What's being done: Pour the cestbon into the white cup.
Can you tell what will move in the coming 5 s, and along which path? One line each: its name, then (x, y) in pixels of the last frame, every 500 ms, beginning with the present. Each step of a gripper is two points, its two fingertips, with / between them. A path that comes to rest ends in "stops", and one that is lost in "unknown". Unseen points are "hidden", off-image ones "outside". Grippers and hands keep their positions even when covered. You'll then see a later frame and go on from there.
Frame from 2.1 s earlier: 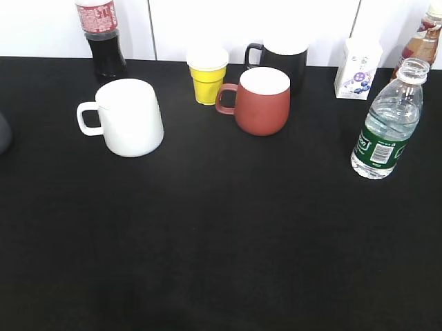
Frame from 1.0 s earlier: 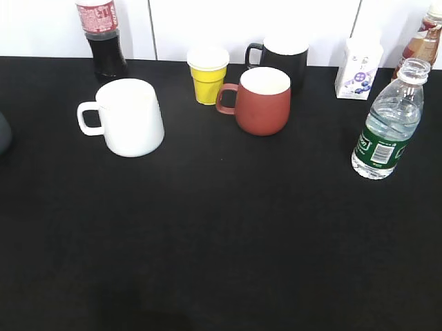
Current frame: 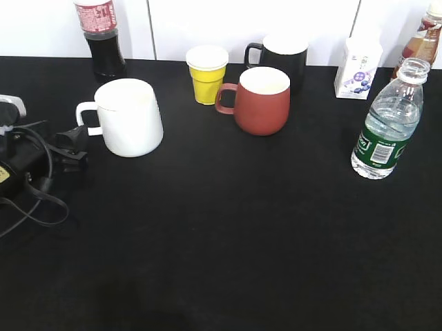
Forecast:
white mug: (126, 118) (128, 115) (127, 117) (144, 124) (147, 125) (147, 126) (147, 126) (203, 154) (237, 161) (264, 163) (292, 165)
green-labelled water bottle: (388, 123) (388, 123) (388, 123) (388, 123) (388, 123) (388, 122) (386, 117) (383, 88) (382, 65) (382, 44) (383, 23)
robot's left gripper: (47, 130)/(80, 132) (82, 101)/(103, 104) (96, 92)/(99, 93) (116, 87)/(118, 88) (118, 88)/(120, 89) (118, 89)/(120, 90) (118, 89)/(120, 90) (174, 107)/(176, 109) (265, 89)/(267, 91) (276, 104)/(278, 106) (275, 107)/(277, 109)
robot's right gripper: outside outside outside outside outside (376, 165)/(423, 163) (349, 136)/(379, 133) (345, 120)/(377, 106) (343, 67)/(371, 26) (345, 63)/(364, 14) (351, 28)/outside

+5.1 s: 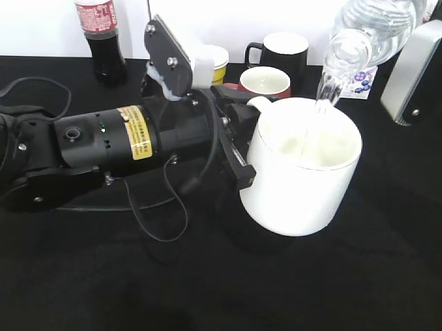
white mug: (298, 165) (300, 164) (302, 162) (303, 161) (230, 87) (181, 75) (149, 92) (142, 97) stops
green-labelled water bottle: (383, 18) (385, 15) (388, 13) (393, 8) (398, 6) (400, 11) (402, 18) (403, 19) (393, 45) (375, 90) (372, 99)
robot's left gripper: (274, 107)/(277, 109) (275, 106)/(277, 109) (276, 104)/(278, 106) (276, 104)/(278, 106) (227, 46)/(230, 48) (93, 12)/(96, 13) (104, 76)/(108, 76) (101, 89)/(115, 90) (25, 55)/(45, 58) (10, 75)/(31, 79) outside
robot's right gripper: (354, 23)/outside (362, 15)/outside (366, 10)/outside (368, 6)/outside (350, 20)/outside (362, 41)/(397, 27) (362, 41)/(397, 27) (362, 41)/(397, 27) (350, 93)/(380, 90) (358, 126)/(397, 125) outside

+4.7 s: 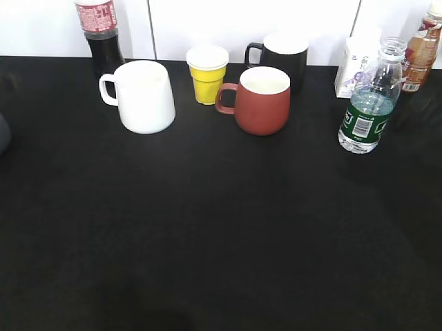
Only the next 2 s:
robot's left gripper: outside/(15, 82) outside outside stops
robot's right gripper: (405, 118)/outside outside outside outside outside

